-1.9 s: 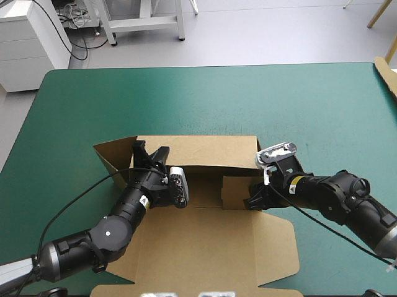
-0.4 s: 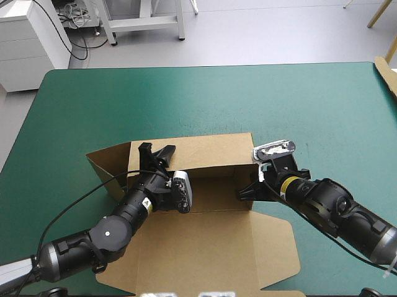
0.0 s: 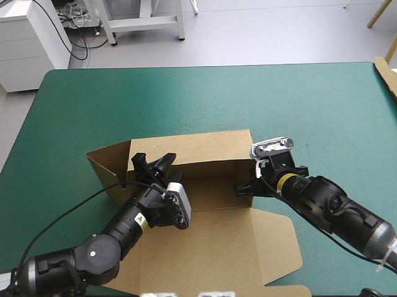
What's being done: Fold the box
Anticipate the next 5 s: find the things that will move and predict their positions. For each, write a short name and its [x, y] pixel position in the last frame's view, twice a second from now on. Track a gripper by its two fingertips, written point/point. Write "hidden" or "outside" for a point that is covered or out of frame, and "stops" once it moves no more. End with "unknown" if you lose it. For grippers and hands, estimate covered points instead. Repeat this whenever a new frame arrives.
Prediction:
brown cardboard box: [196, 213] [202, 210] [227, 205] [230, 203] [233, 200] stops
left gripper: [140, 155]/[173, 155] [132, 158]/[162, 158] [107, 101]/[112, 101] [94, 144]/[98, 145] [81, 187]/[85, 189] [78, 210]/[82, 212] [78, 226]/[82, 229] [78, 230]/[82, 232] stops
right gripper: [244, 184]/[250, 183] [241, 170]/[247, 169] [269, 148]/[276, 148] [264, 138]/[271, 137] [260, 128]/[266, 127] [259, 124]/[269, 122] [260, 121]/[274, 118] [267, 113]/[285, 109] [265, 126]/[283, 121] [261, 145]/[278, 140] [266, 141]/[272, 139]

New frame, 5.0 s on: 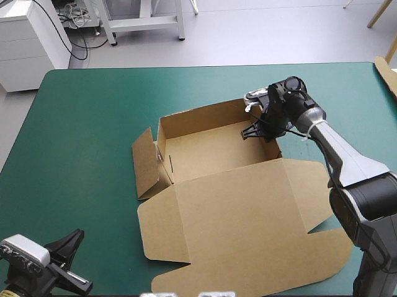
brown cardboard box: [234, 198] [253, 172] [259, 169] stops
left gripper: [79, 230]/[83, 232] [77, 229]/[85, 233] [72, 226]/[95, 238] [70, 206]/[97, 214] [84, 179]/[108, 185] [101, 166]/[118, 172] [117, 159]/[126, 164] [133, 152]/[134, 156] [139, 148]/[140, 152] [145, 145]/[145, 149] [154, 130]/[155, 135]
right gripper: [266, 141]/[272, 139] [288, 112]/[295, 111] [301, 111]/[307, 110] [302, 111]/[309, 110] [302, 111]/[309, 110] [302, 111]/[309, 110] [302, 111]/[309, 110] [302, 111]/[309, 110] [301, 111]/[308, 110] [300, 111]/[306, 110] [294, 111]/[301, 110]

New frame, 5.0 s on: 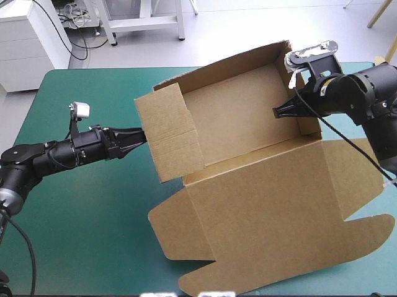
brown cardboard box: [259, 170] [259, 171] [249, 171] [224, 172] [221, 184] [221, 193] [222, 198] stops
left gripper: [154, 130]/[154, 135] [166, 136]/[167, 141] [165, 131]/[165, 136] [150, 129]/[146, 132] [148, 140]/[142, 142] [152, 141]/[145, 142] [160, 144]/[153, 144] [161, 145]/[155, 145] [166, 146]/[153, 145] [170, 139]/[148, 135] [162, 107]/[144, 113]
right gripper: [295, 111]/[301, 110] [291, 110]/[298, 109] [281, 110]/[288, 109] [253, 113]/[259, 112] [246, 123]/[253, 122] [253, 132]/[260, 131] [258, 137]/[264, 136] [257, 141]/[263, 139] [250, 143]/[267, 137] [247, 132]/[270, 127] [254, 115]/[274, 112]

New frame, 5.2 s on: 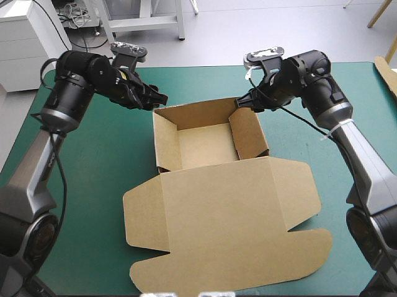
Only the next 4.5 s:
brown cardboard box: [223, 197] [223, 197] [224, 197] [243, 190] [264, 182] [310, 175] [338, 172] stops
left gripper: [156, 91]/[140, 105] [129, 103]/[113, 118] [91, 209]/[94, 212] [87, 219]/[91, 222] [84, 229]/[89, 232] stops
right gripper: [257, 111]/[275, 108] [262, 108]/[281, 105] [248, 129]/[269, 124] [273, 126]/[287, 123] [298, 124]/[304, 123] [360, 128]/[362, 128] [396, 124]/[396, 124] [392, 103]/[396, 104] [348, 94]/[357, 105] [326, 144]/[330, 164]

